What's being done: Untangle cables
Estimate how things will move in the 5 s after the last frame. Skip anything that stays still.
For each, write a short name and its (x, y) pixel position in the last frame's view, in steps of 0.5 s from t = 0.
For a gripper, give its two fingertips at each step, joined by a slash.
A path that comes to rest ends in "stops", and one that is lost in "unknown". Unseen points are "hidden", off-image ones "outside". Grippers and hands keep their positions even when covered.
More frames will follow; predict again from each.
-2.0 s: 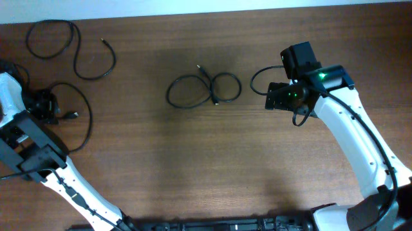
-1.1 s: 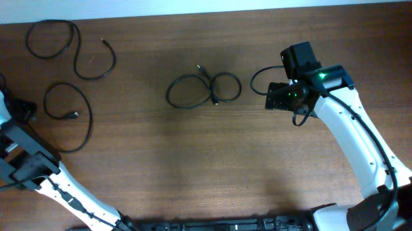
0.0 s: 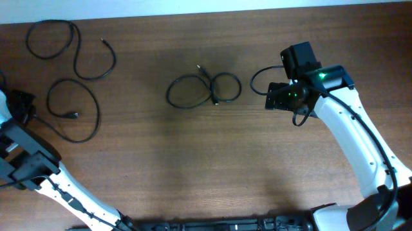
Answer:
robot's left gripper: (33, 117)/(33, 117) (33, 116)/(38, 99) (41, 80)/(50, 55) (88, 57)/(100, 45) (107, 67)/(107, 67) (101, 77)/(101, 77) (102, 81)/(102, 81) (114, 57)/(114, 57) (100, 52)/(100, 52) (77, 61)/(77, 61) (90, 70)/(90, 70)

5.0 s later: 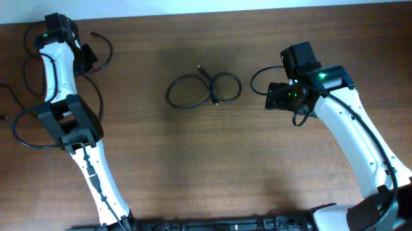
black figure-eight cable: (204, 89) (204, 89) (204, 89) (204, 89) (204, 89) (205, 89) (205, 90) (191, 86) (132, 58) (66, 85) (22, 130)
robot's left gripper: (90, 69)/(90, 69) (92, 74)/(92, 74) (92, 63)/(92, 63) (99, 41)/(109, 28) (163, 72)/(183, 64) (203, 86)/(226, 86) (207, 90)/(216, 90) (204, 87)/(204, 87) (133, 49)/(133, 49) (38, 75)/(38, 75) outside

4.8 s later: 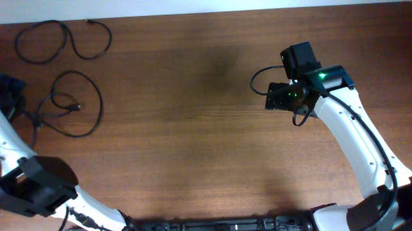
black figure-eight cable: (35, 120) (3, 146) (8, 156) (12, 160) (15, 160) (18, 160) (19, 160) hidden hidden (19, 160) (19, 160)
robot's left gripper: (22, 115)/(22, 115) outside outside outside (4, 163)/(3, 138) (28, 128)/(23, 101) (80, 79)/(101, 59) (130, 70)/(166, 71) (65, 92)/(118, 92) (63, 103)/(116, 103) (77, 164)/(125, 163)
robot's right gripper: (273, 102)/(306, 108) (273, 102)/(306, 108) (273, 102)/(306, 108) (273, 102)/(306, 108) (273, 102)/(306, 108) (273, 102)/(306, 108) (273, 102)/(306, 108) (273, 102)/(306, 108) (273, 102)/(306, 108) (273, 102)/(306, 107) (281, 96)/(316, 103)

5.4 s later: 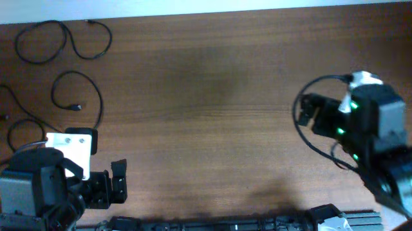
robot's left gripper: (77, 164)/(125, 164) (77, 164)/(125, 164) (78, 164)/(125, 164) (78, 164)/(125, 164) (77, 164)/(125, 164) (78, 164)/(125, 164) (77, 164)/(125, 164) (77, 164)/(125, 164) (78, 164)/(125, 164) (96, 143)/(140, 147) (105, 148)/(143, 150)
robot's right gripper: (306, 98)/(344, 109) (331, 126)/(364, 143) (308, 128)/(337, 136) (300, 123)/(331, 125) (296, 124)/(326, 126) (295, 126)/(329, 124) stops

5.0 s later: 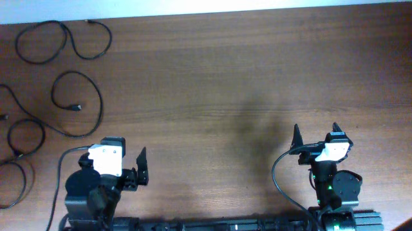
robot's left gripper: (105, 148)/(143, 150) (115, 134)/(150, 137) (115, 130)/(150, 133) (116, 135)/(150, 136) (111, 136)/(145, 135) stops

